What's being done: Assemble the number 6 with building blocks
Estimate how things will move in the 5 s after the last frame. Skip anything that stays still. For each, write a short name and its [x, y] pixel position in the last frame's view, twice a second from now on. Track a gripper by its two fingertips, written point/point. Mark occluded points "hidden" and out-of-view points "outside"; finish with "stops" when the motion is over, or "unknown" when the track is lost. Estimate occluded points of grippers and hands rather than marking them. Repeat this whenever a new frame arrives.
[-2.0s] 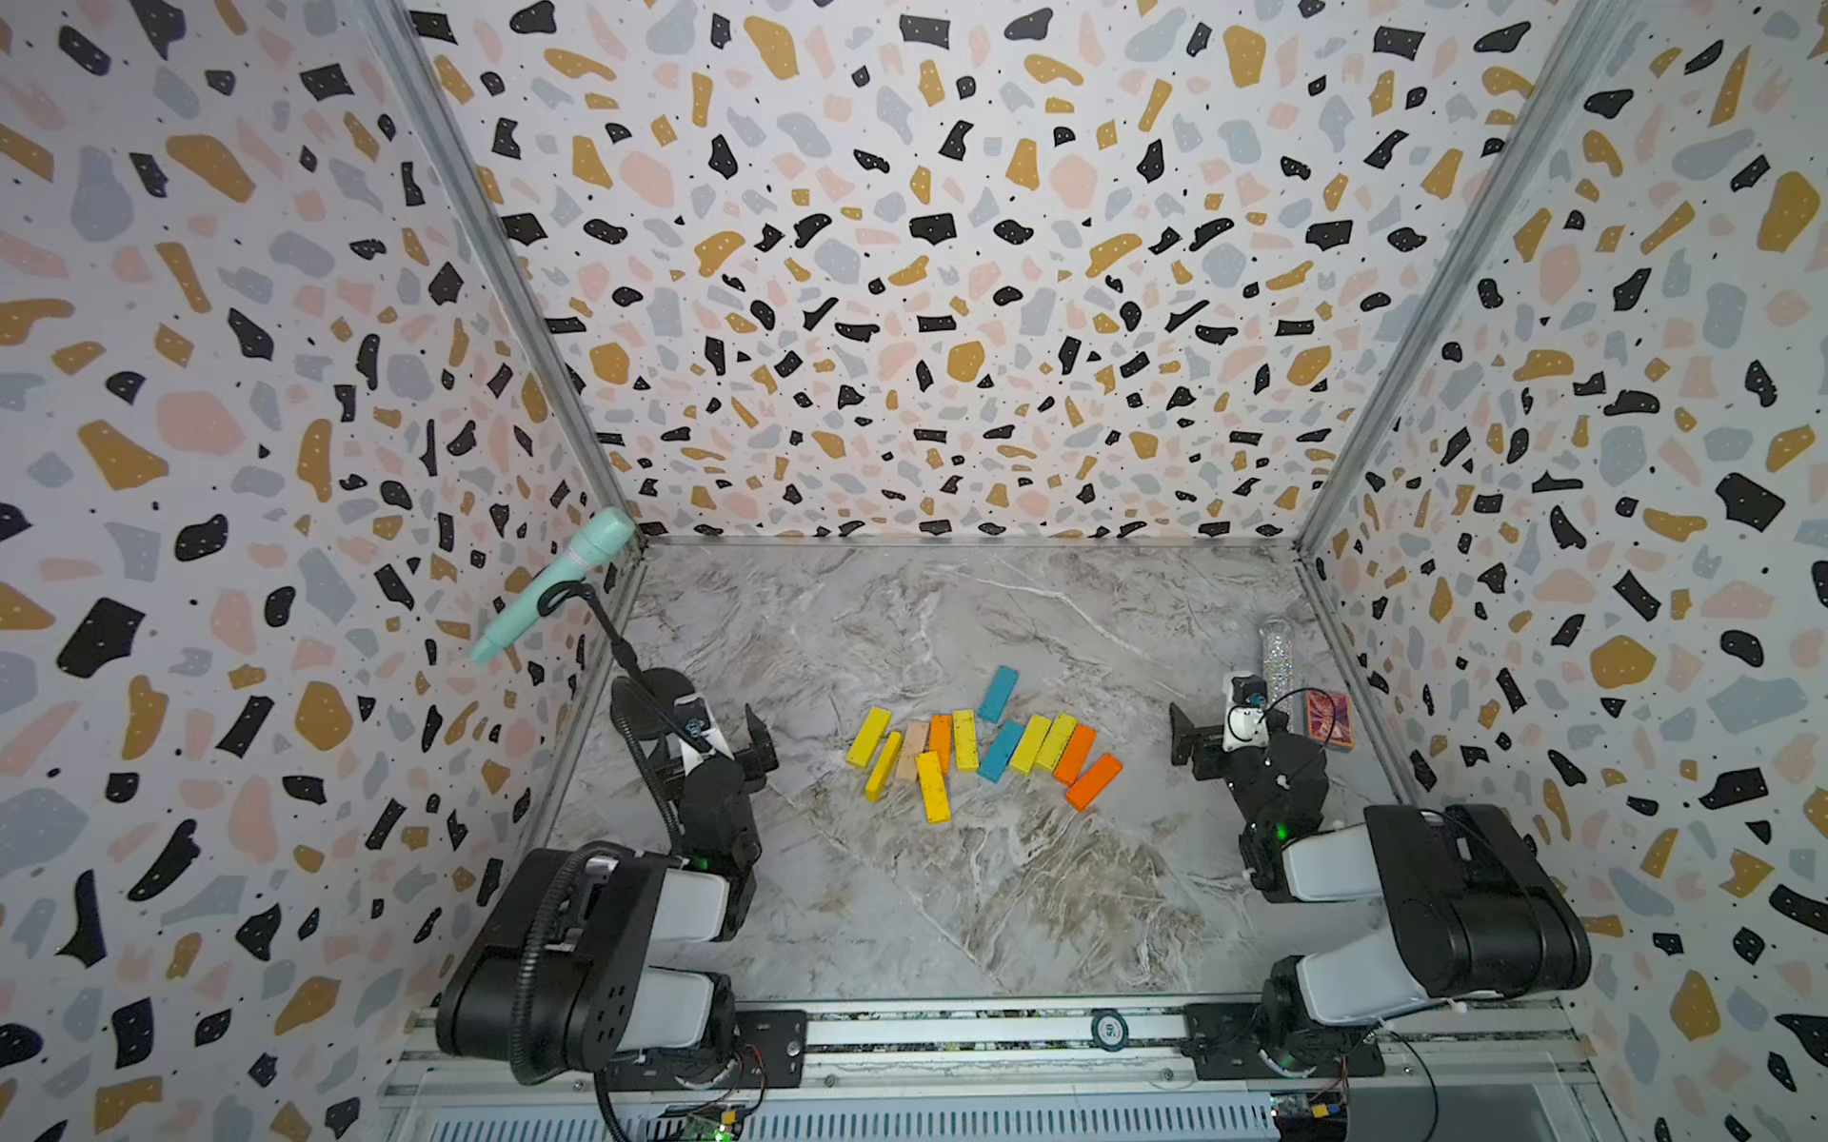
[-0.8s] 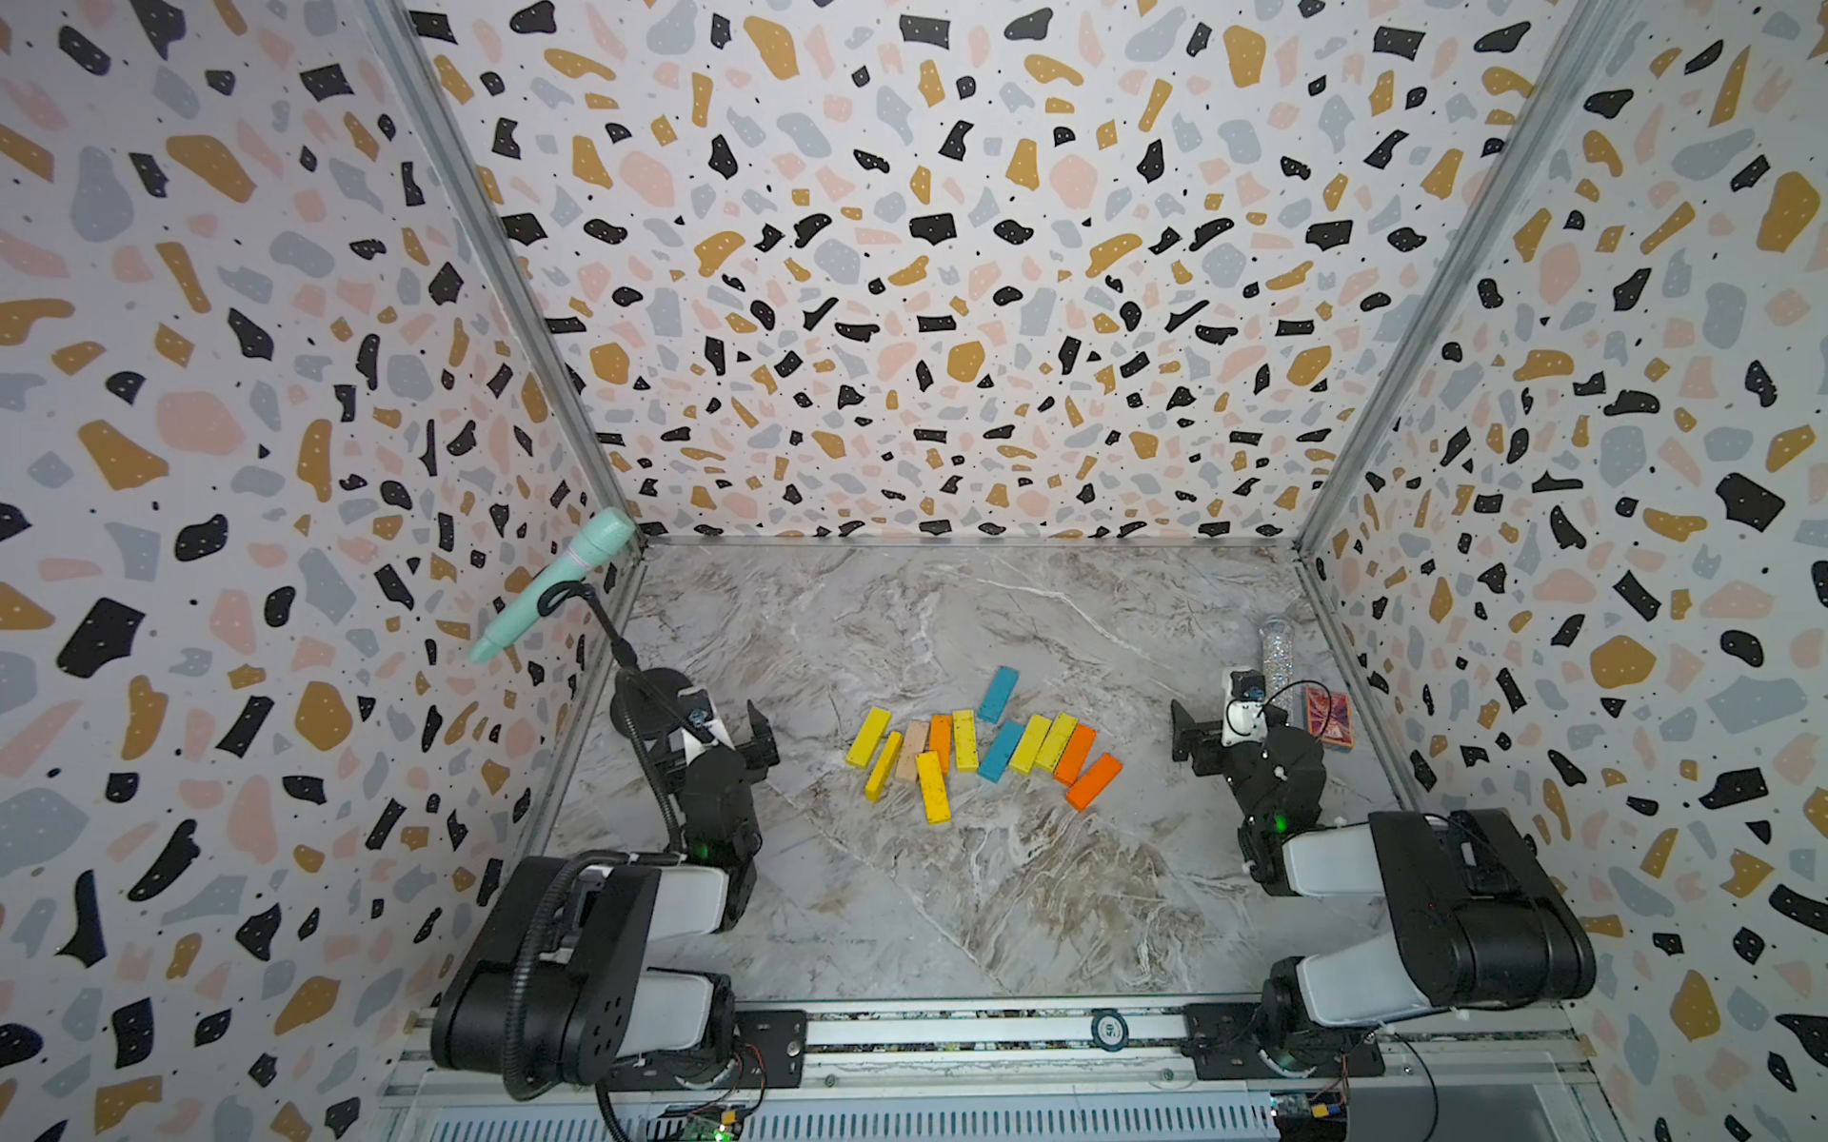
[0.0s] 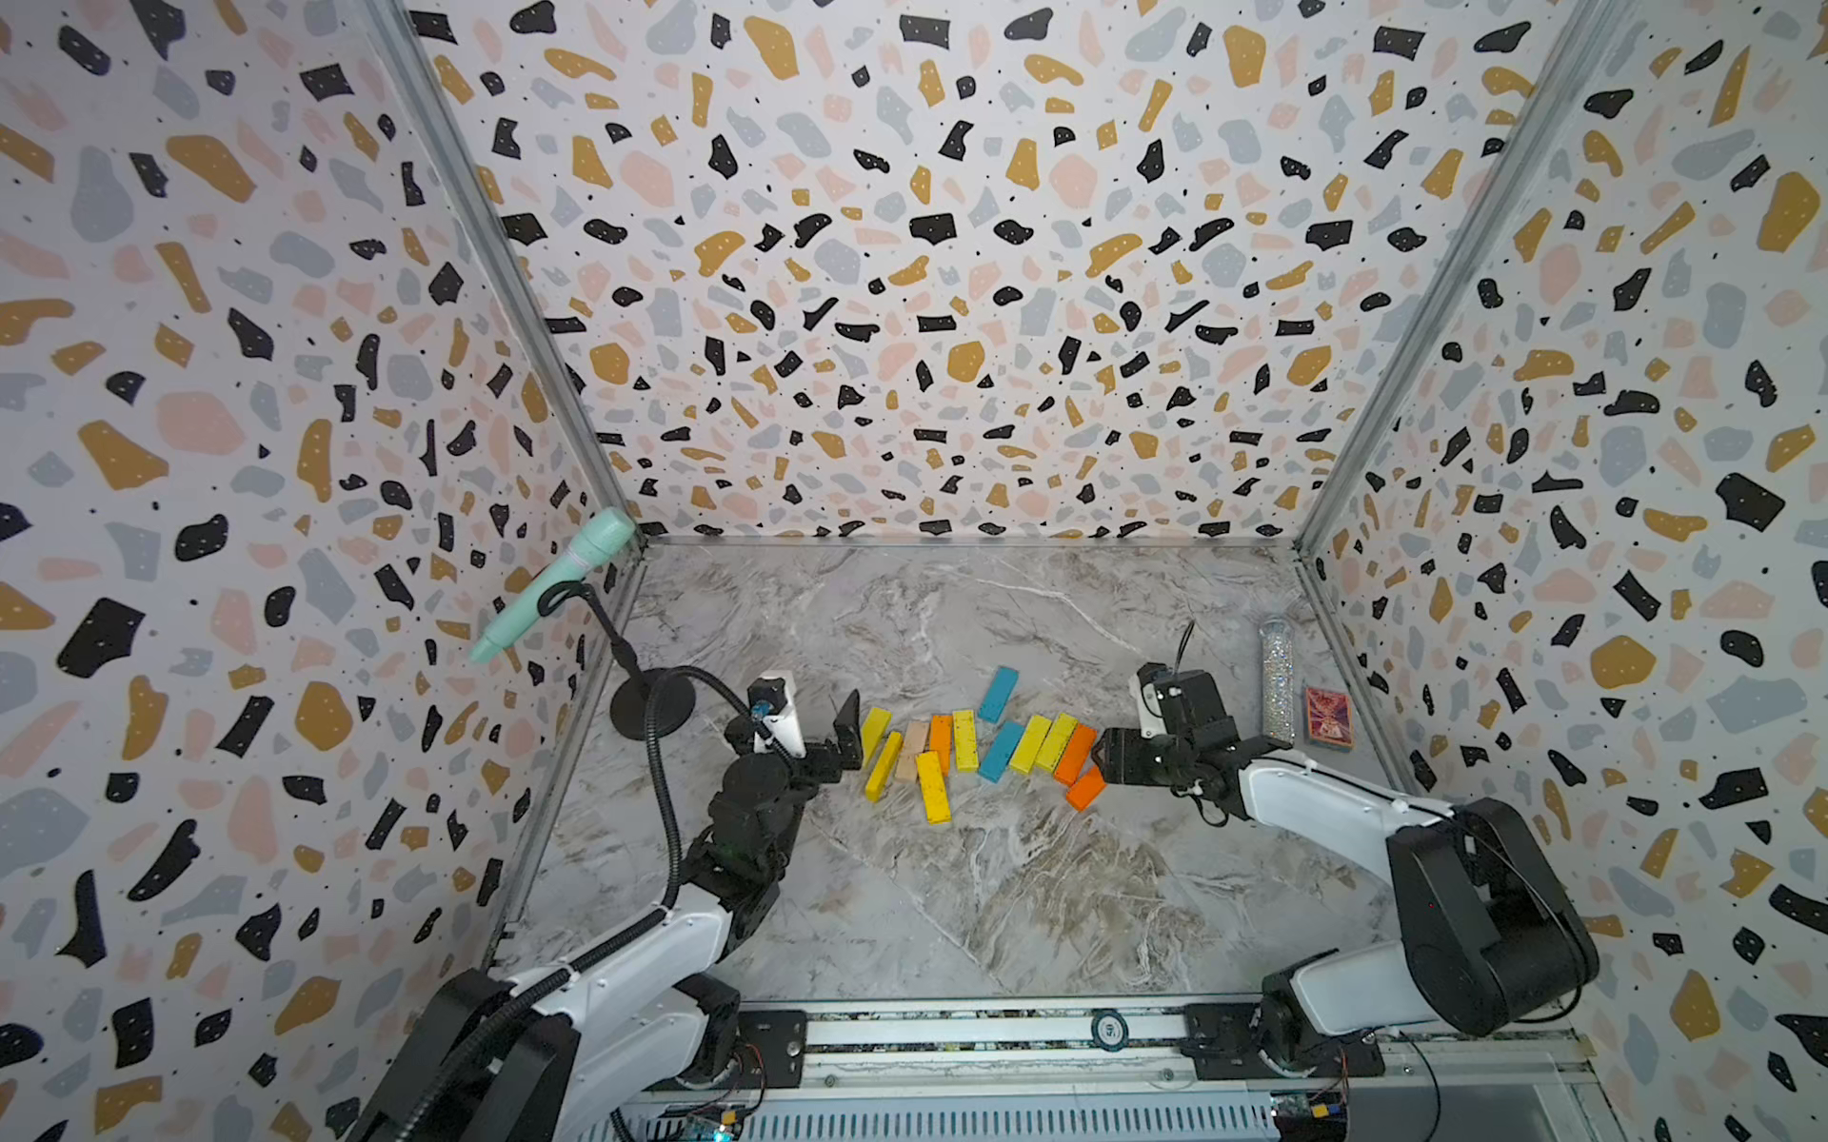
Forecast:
orange block: [1094, 779] [1093, 781] [1093, 790] [1097, 799] [1092, 807] [1112, 794] [1105, 767] [1091, 737] [1102, 702] stops
orange block: [1074, 754] [1074, 754] [1074, 754] [1074, 754] [1074, 754] [1074, 754] [1056, 754] [1034, 754] stops
yellow block: [1054, 742] [1054, 742] [1054, 742] [1054, 742] [1054, 742] [1054, 742] [1035, 742] [1011, 742] stops
yellow block: [1028, 742] [1028, 742] [1028, 742] [1028, 742] [1028, 742] [1028, 742] [1012, 745] [991, 748] stops
right gripper: [1097, 737]/[1094, 768] [1088, 753]/[1091, 784] [1081, 769]/[1104, 786] [1083, 785]/[1111, 797] [1075, 800]/[1106, 804] [1095, 784]/[1126, 787] [1088, 759]/[1118, 754] [1074, 734]/[1102, 719] [1083, 699]/[1111, 685] [1085, 685]/[1111, 671] [1074, 722]/[1091, 688]

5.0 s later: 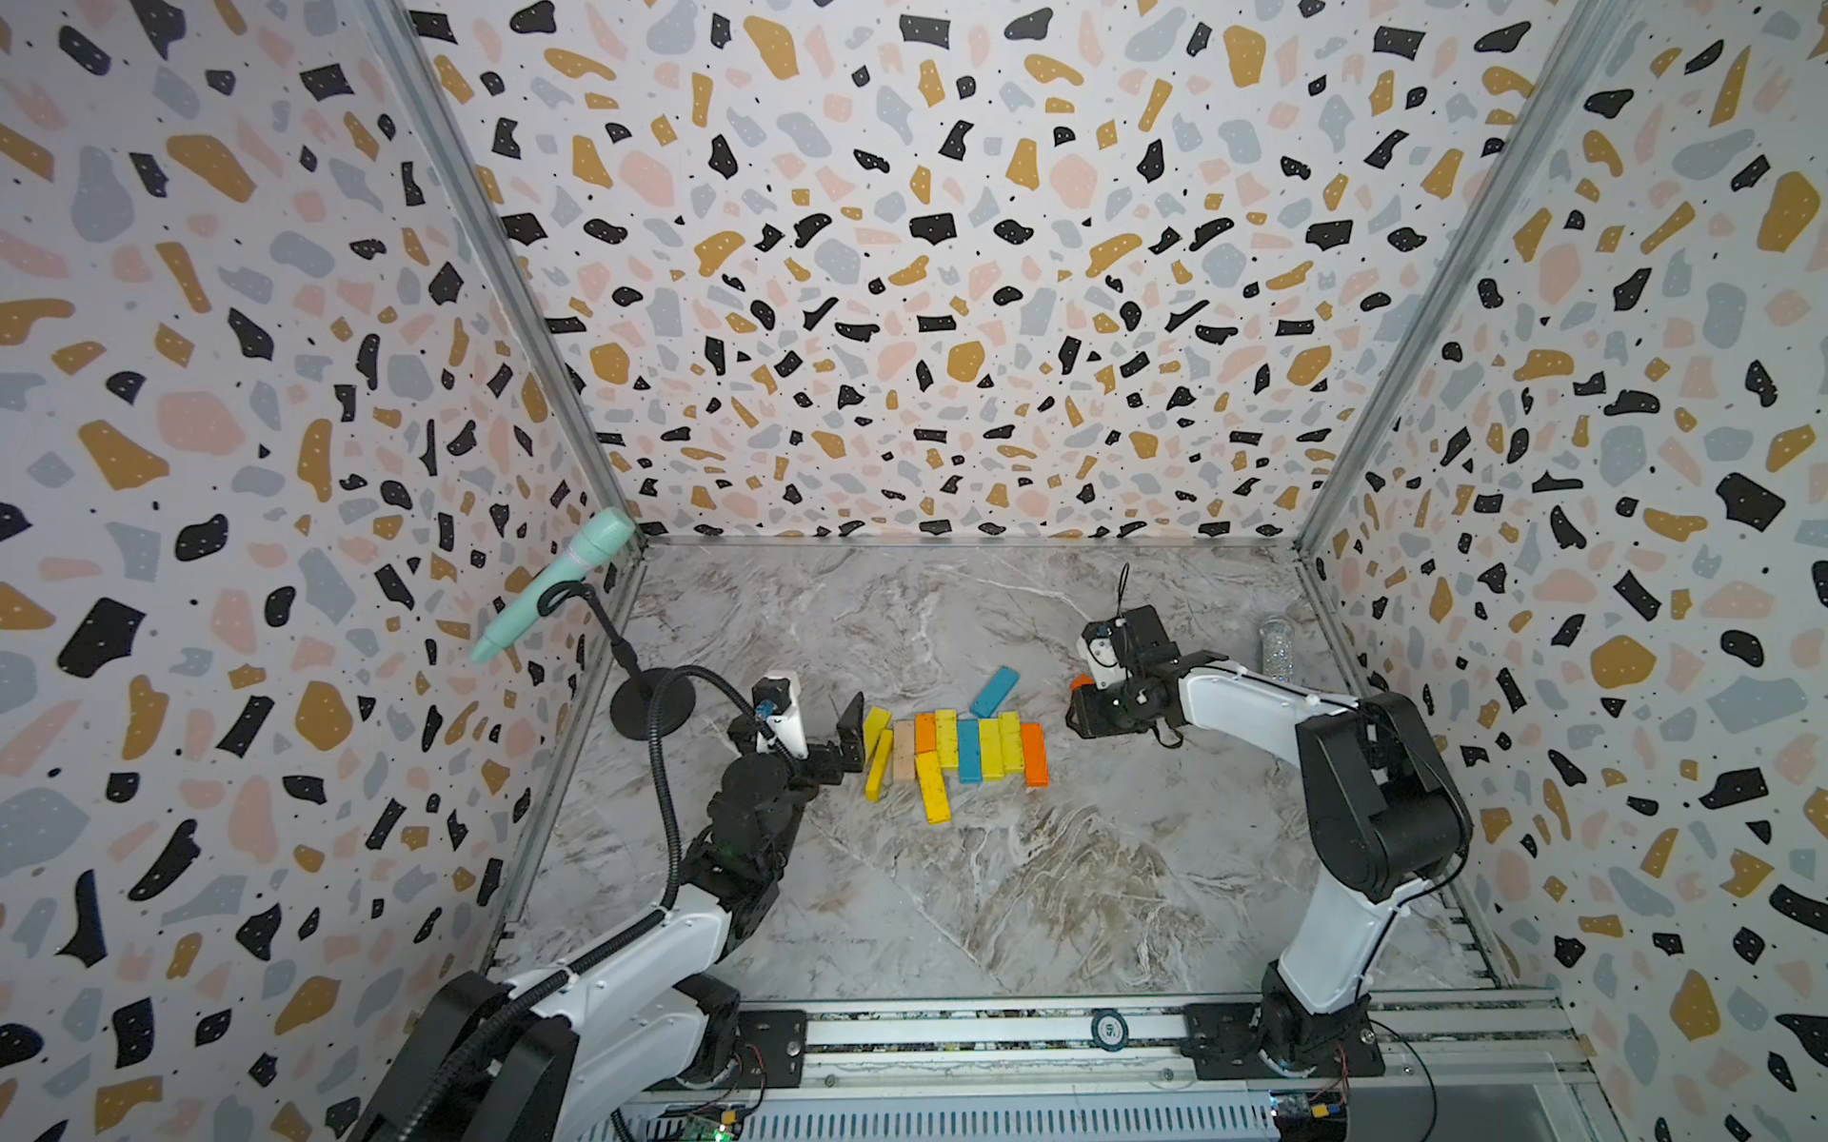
orange block: [1034, 754] [1034, 754] [1034, 754] [1034, 754] [1034, 754] [1032, 752] [1036, 739] [1045, 717] [1060, 705] stops
left gripper: [803, 694]/[860, 691] [803, 694]/[860, 691] [803, 694]/[860, 691] [800, 694]/[857, 688] [800, 694]/[857, 688] [800, 694]/[857, 688] [800, 693]/[857, 687] [800, 691]/[857, 685] [802, 691]/[859, 688] [872, 673]/[912, 673] [985, 662]/[1005, 666]
right gripper: [1074, 722]/[1091, 688] [1091, 719]/[1102, 685] [1088, 708]/[1094, 677] [1080, 711]/[1085, 677] [1020, 785]/[1048, 777] [1020, 777]/[1048, 769] [1026, 760]/[1054, 751] [1037, 734]/[1065, 725] [1046, 719]/[1077, 713] [1086, 687]/[1109, 693] [1134, 669]/[1145, 684]

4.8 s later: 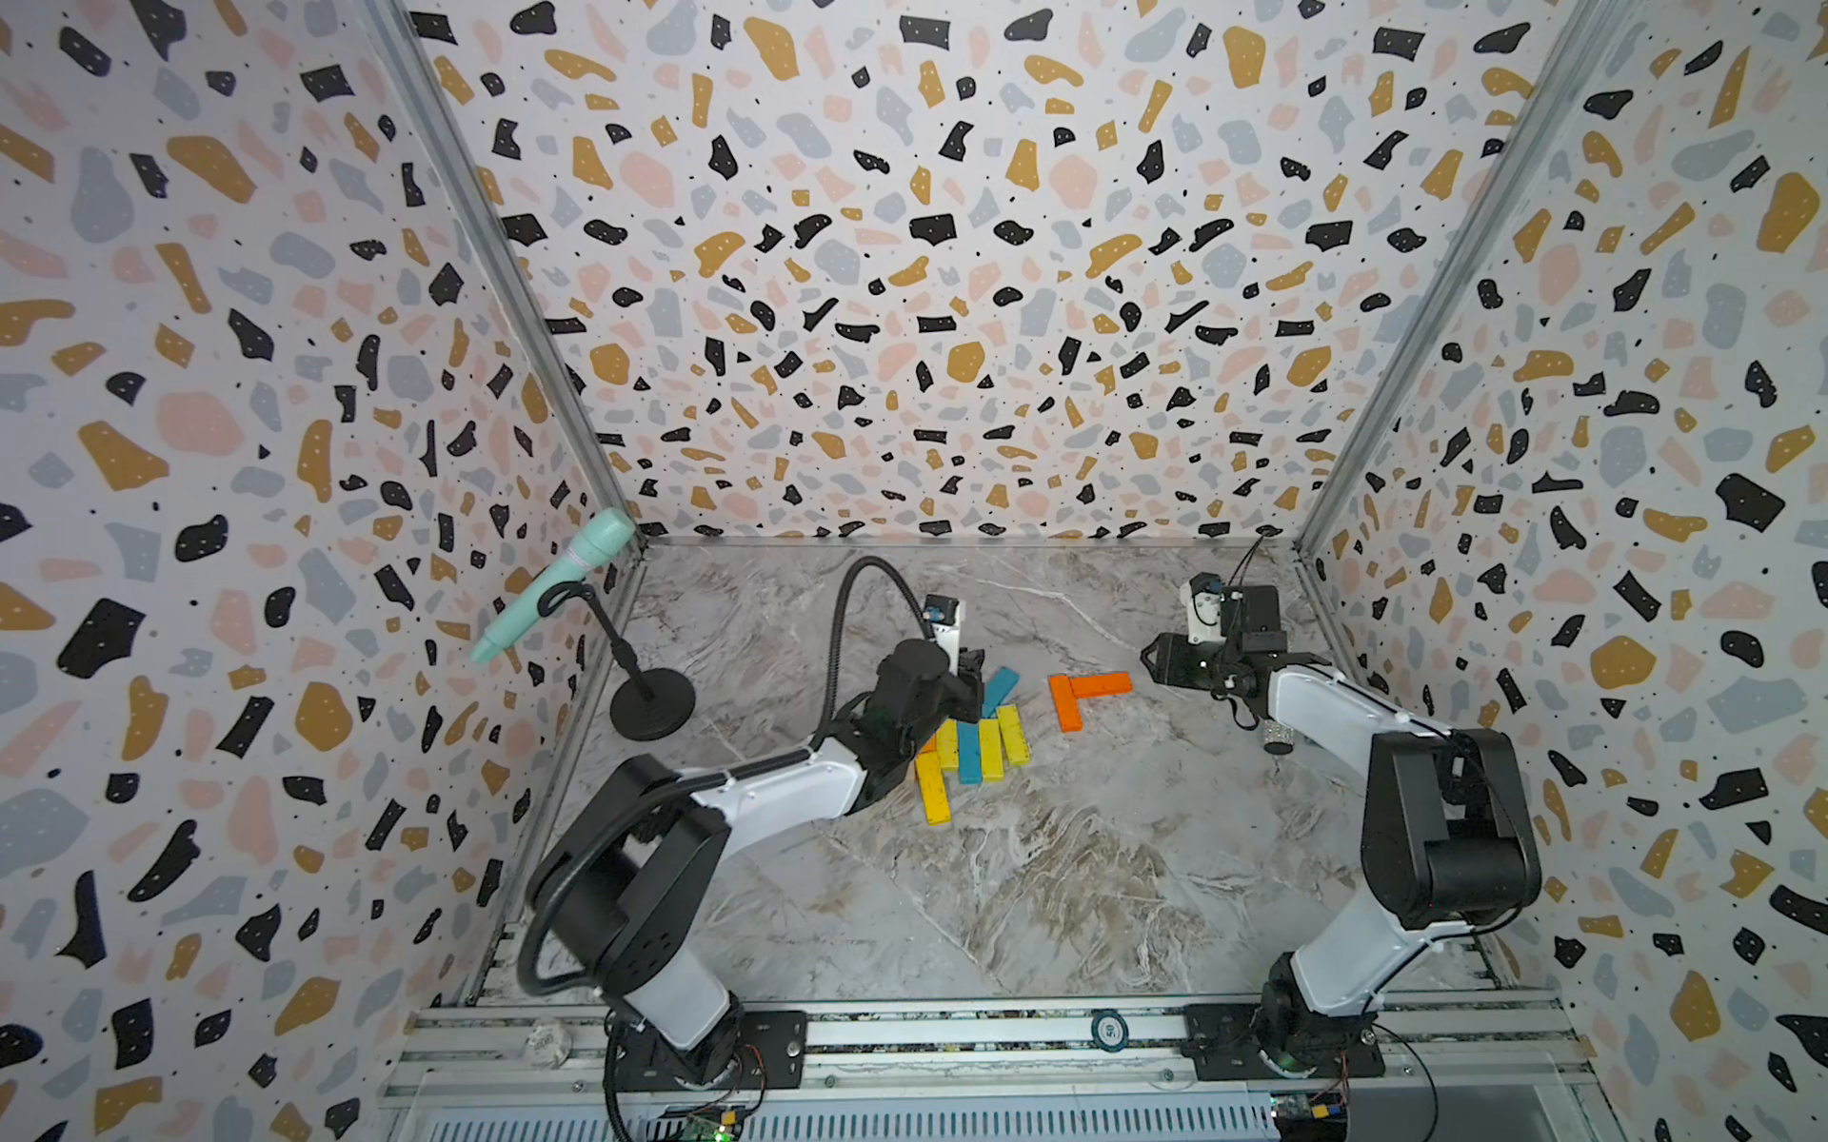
left gripper: [963, 654]/[985, 654] [1018, 674]/[1034, 684] [1050, 689]/[1060, 703] [1051, 694]/[1060, 708] [1051, 694]/[1060, 708] [1051, 692]/[1060, 706] [1051, 691]/[1060, 705] [1000, 631]/[1031, 639] [911, 604]/[965, 604] [823, 657]/[883, 651] [817, 654]/[877, 648]
right gripper: [1142, 657]/[1154, 674] [1120, 686]/[1132, 700] [1104, 702]/[1116, 714] [1100, 700]/[1111, 711] [1098, 695]/[1109, 706] [1095, 692]/[1106, 703] [1094, 693]/[1105, 704] [1061, 706]/[1081, 725] [1023, 728]/[1050, 743] [1005, 745]/[1031, 739] [1000, 734]/[1028, 728]

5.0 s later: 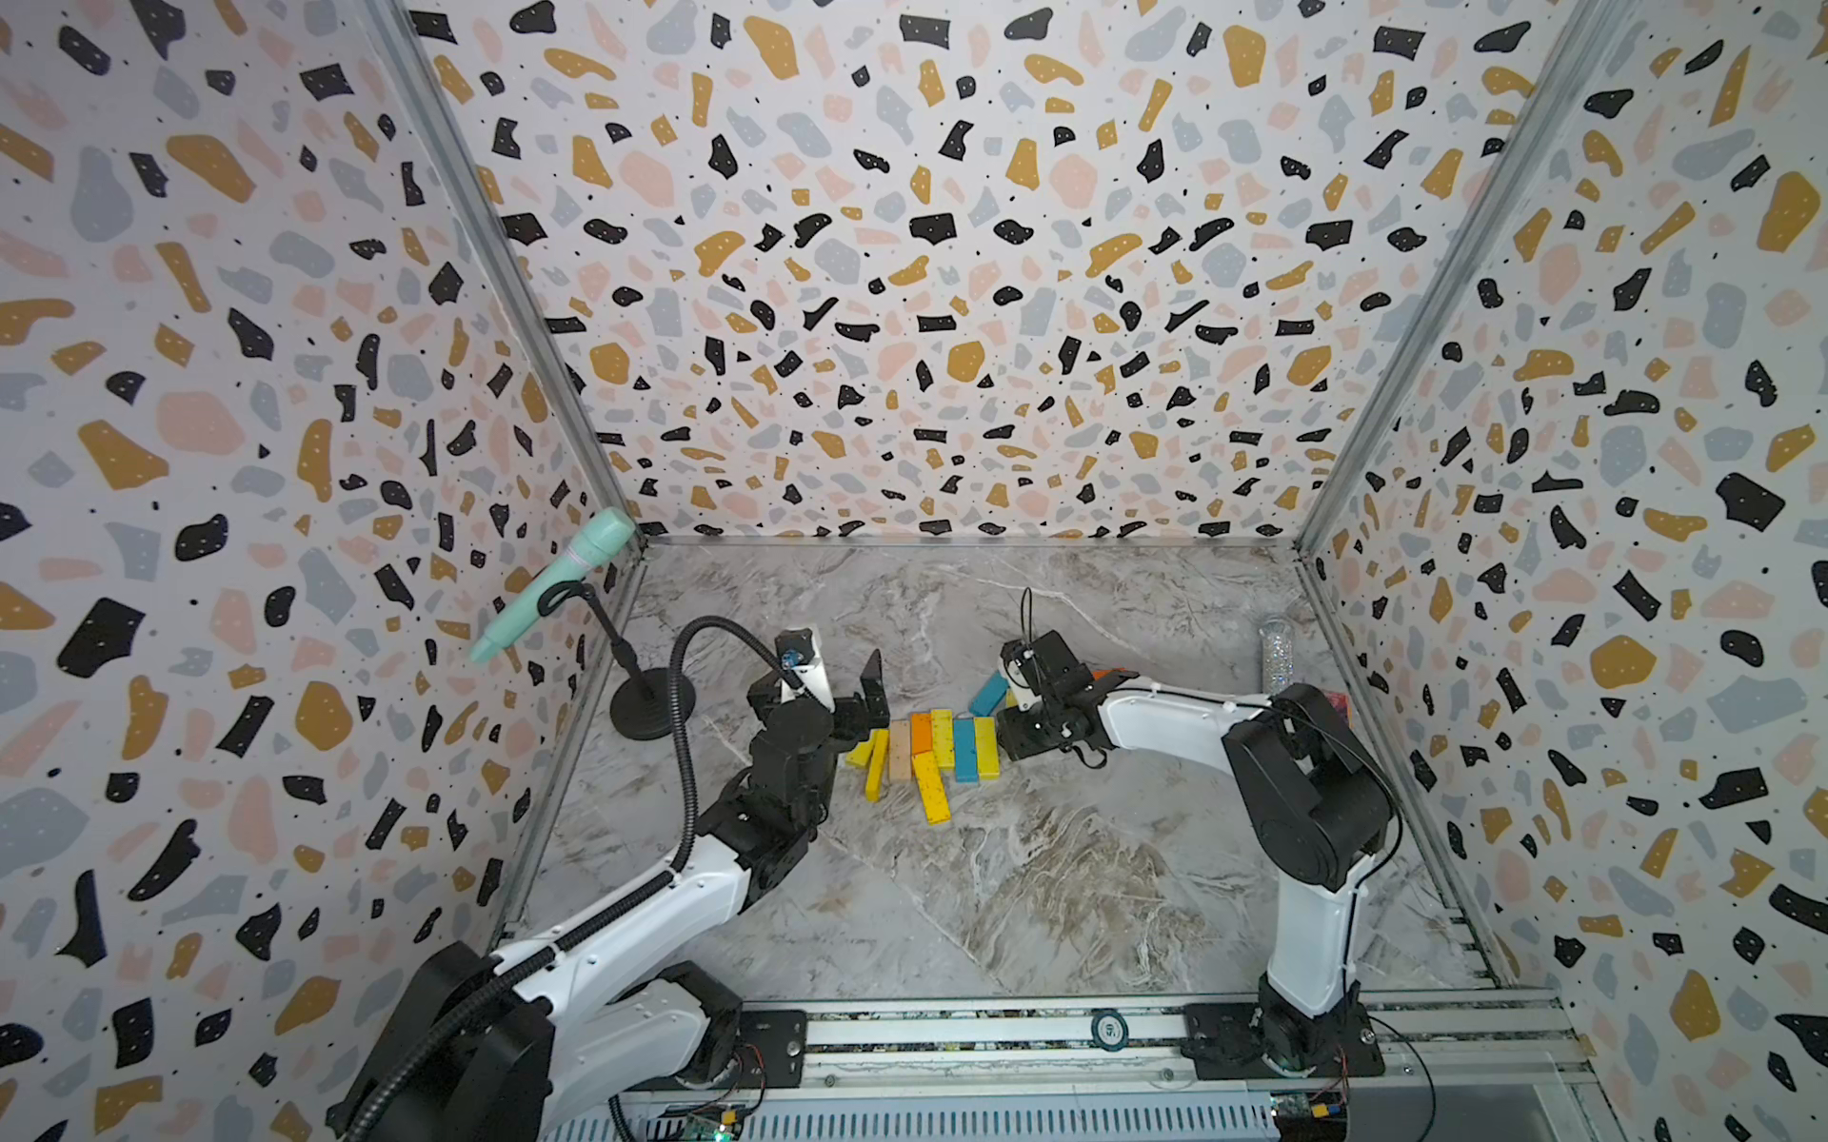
yellow block: [1020, 717] hidden hidden [1063, 751] [1079, 770] stops
left gripper: [817, 654]/[877, 648] [817, 654]/[877, 648] [831, 660]/[888, 655] [845, 665]/[900, 662] [854, 669]/[909, 664] [876, 681]/[922, 677] [917, 705]/[942, 705] [970, 721]/[991, 725] [1022, 737]/[1039, 745] stops
right gripper: [1000, 734]/[1028, 728] [988, 705]/[1017, 702] [1015, 724]/[1045, 721] [1043, 742]/[1074, 739] [1060, 762]/[1092, 759] [1078, 782]/[1105, 785] [1097, 802]/[1111, 819] stops

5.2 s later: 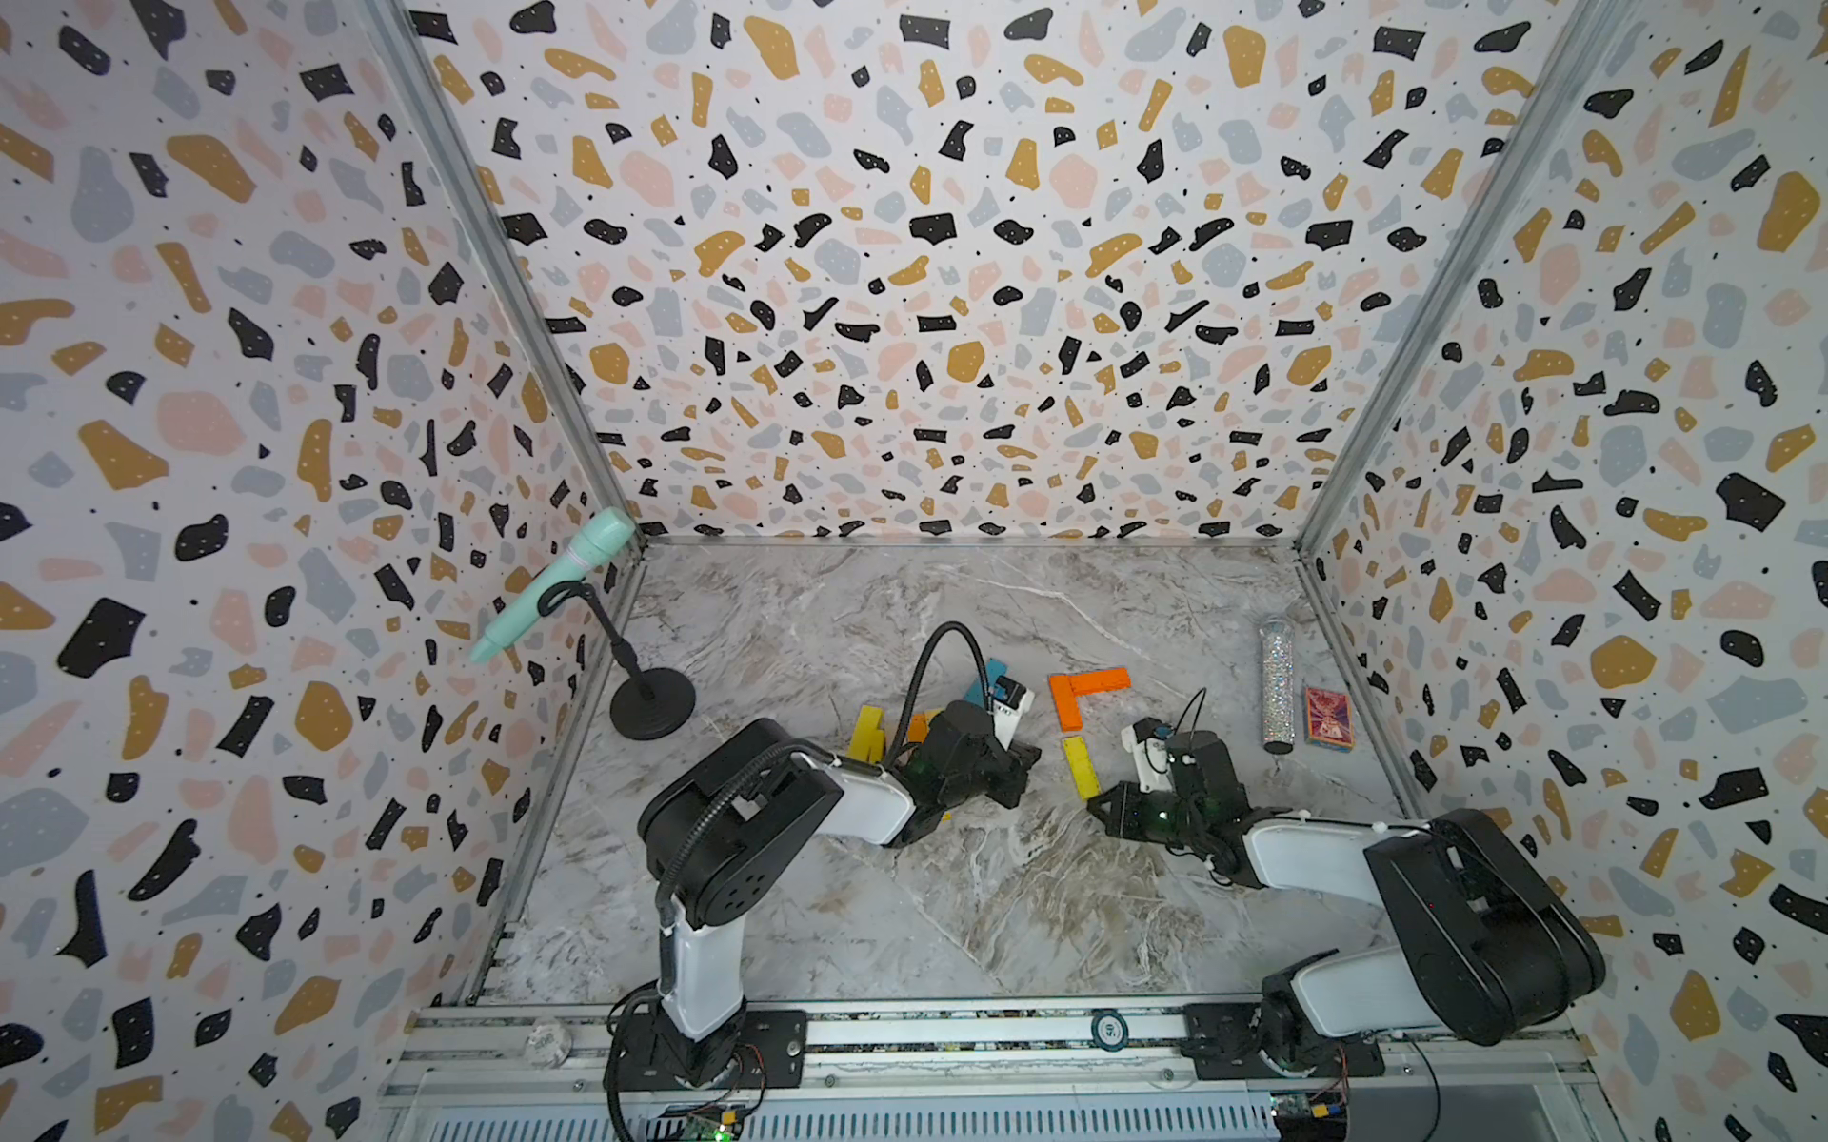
left gripper: [1025, 739]/[1043, 748] [1051, 742]/[1063, 757] [1052, 742]/[1063, 756] [1055, 740]/[1065, 754] [1057, 738]/[1065, 752] [1057, 737]/[1065, 751] [1057, 737]/[1065, 751] [1048, 734]/[1057, 748] [1002, 671]/[1023, 668] [860, 685]/[894, 679] [850, 675]/[890, 669]
right gripper: [1085, 802]/[1100, 817] [1091, 808]/[1105, 819] [1091, 807]/[1105, 819] [1089, 804]/[1101, 815] [1087, 799]/[1098, 812] [1085, 795]/[1097, 809] [1083, 791]/[1097, 805] [1083, 788]/[1097, 802] [1088, 751]/[1105, 777] [997, 697]/[1023, 722] [968, 686]/[996, 692]

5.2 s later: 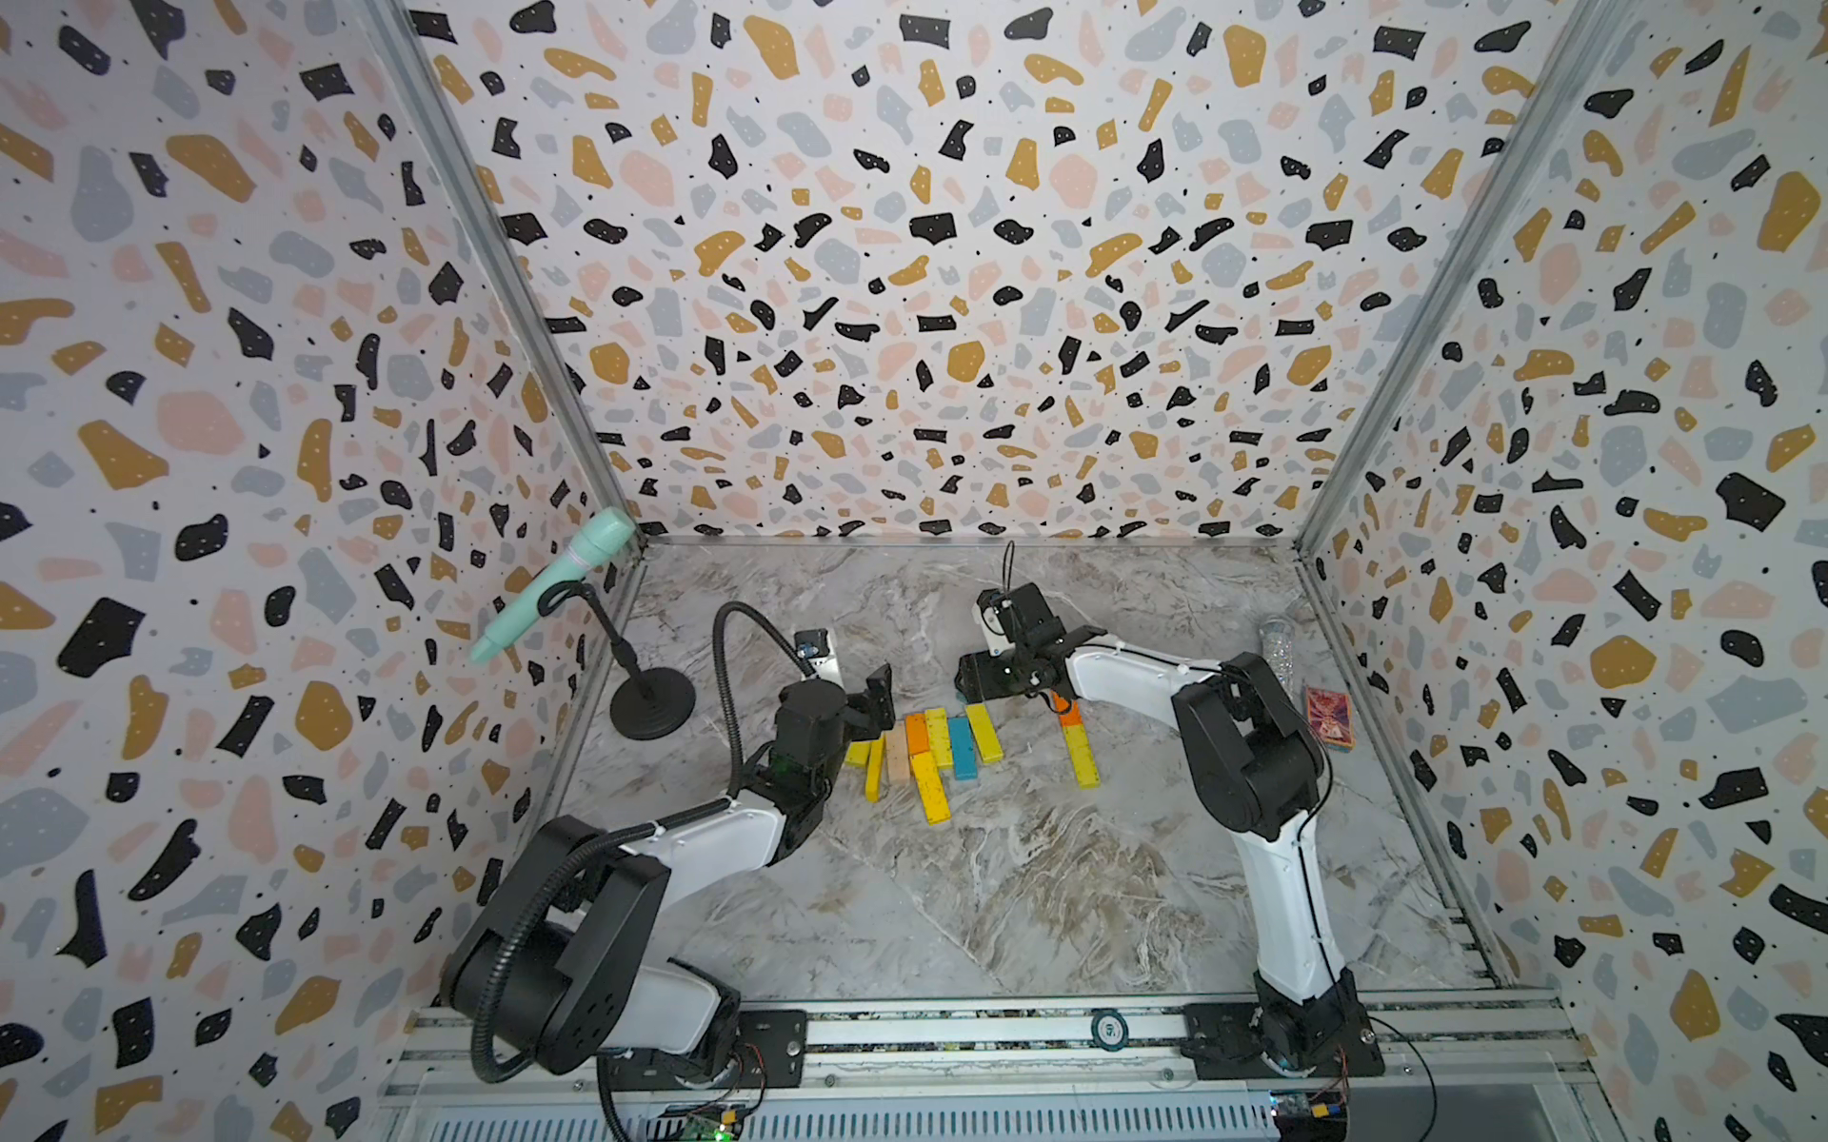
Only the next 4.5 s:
blue block: hidden [967, 677] [979, 673] [1049, 691] [1148, 737] hidden hidden hidden hidden [1117, 725]
left gripper: [845, 671]/[888, 665] [845, 671]/[888, 665] [847, 671]/[889, 665] [852, 671]/[895, 666] [860, 671]/[903, 668] [861, 670]/[905, 667] [862, 669]/[907, 666] [865, 669]/[910, 667] [872, 673]/[913, 670] [914, 680]/[946, 677]
right gripper: [957, 682]/[985, 679] [941, 669]/[979, 669] [955, 665]/[992, 664] [1028, 678]/[1063, 677] [1129, 722]/[1159, 723] [1118, 732]/[1144, 725] [1106, 742]/[1129, 727] [1098, 744]/[1118, 724] [1092, 734]/[1113, 714] [1112, 710]/[1134, 713]

